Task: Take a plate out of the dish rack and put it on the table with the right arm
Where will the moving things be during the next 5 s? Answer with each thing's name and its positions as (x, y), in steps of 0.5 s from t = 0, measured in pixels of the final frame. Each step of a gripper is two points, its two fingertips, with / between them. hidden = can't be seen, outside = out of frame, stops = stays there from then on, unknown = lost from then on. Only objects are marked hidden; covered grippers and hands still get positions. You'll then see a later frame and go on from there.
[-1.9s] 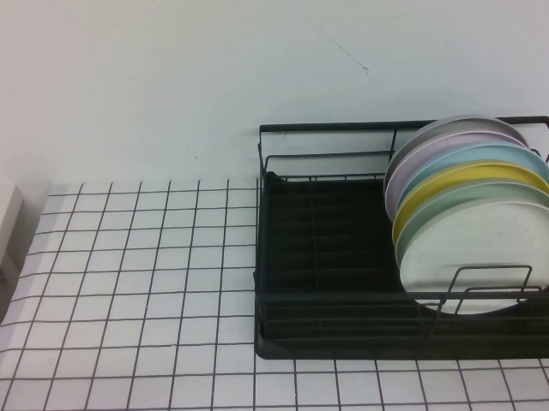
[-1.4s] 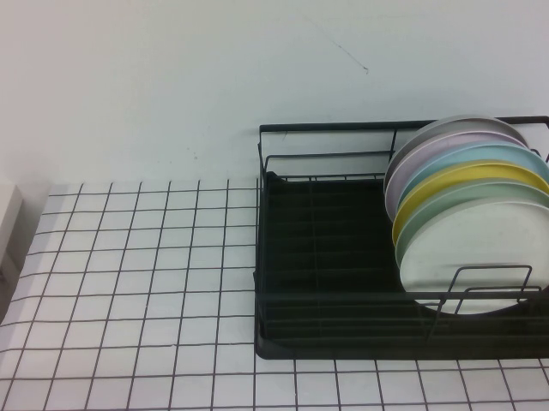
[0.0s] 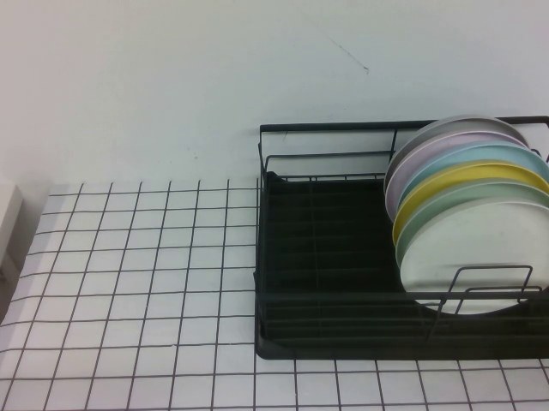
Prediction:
white plate: (481, 256) (481, 256) (481, 256) (481, 256) (481, 256) (491, 259) (515, 266) (539, 273) (472, 370) (438, 407) (429, 409)
robot gripper: outside outside outside outside (529, 192)/(523, 237) (512, 192)/(508, 229) outside outside (532, 409)/(522, 409) (504, 409)/(495, 409) outside

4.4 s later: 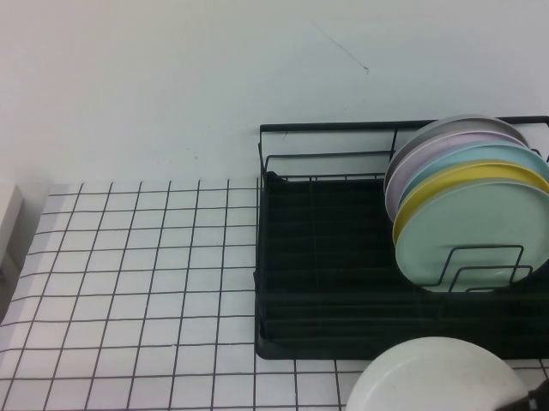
white plate: (439, 407) (430, 408) (422, 409) stops

